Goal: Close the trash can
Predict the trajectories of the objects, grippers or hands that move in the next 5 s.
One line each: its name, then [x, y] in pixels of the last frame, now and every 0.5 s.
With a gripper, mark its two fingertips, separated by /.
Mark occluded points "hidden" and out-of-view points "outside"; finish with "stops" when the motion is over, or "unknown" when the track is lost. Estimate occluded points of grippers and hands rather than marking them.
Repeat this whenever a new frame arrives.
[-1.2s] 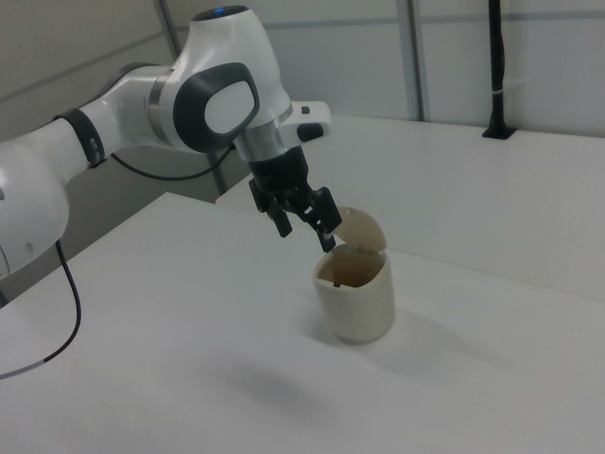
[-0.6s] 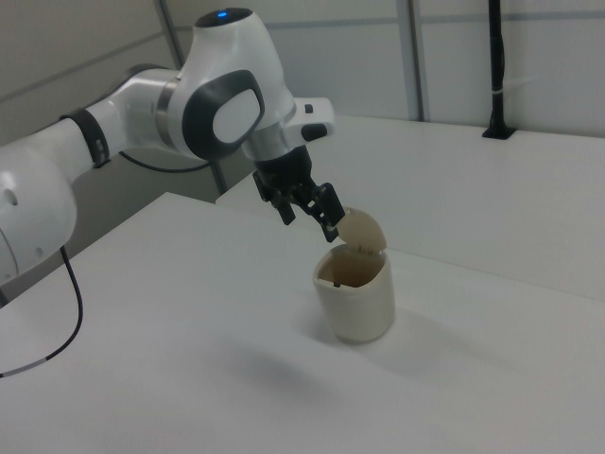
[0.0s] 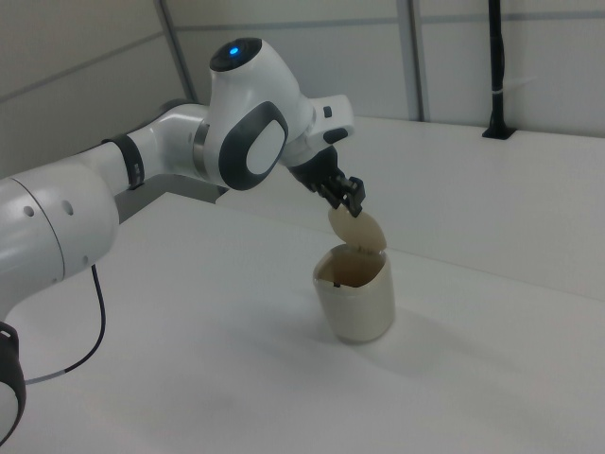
cream trash can lid: [358, 229] [356, 236] [354, 242] [352, 249] [351, 254] [351, 260] [351, 266] stops
gripper: [359, 213]/[340, 205] [361, 200]/[360, 199] [360, 211]/[359, 211] [353, 243]/[352, 243] [348, 262]/[348, 262] [345, 274]/[344, 274] [345, 272]/[345, 272] [342, 261]/[338, 259] [333, 269]/[307, 261] [333, 266]/[293, 254] [332, 264]/[293, 253]

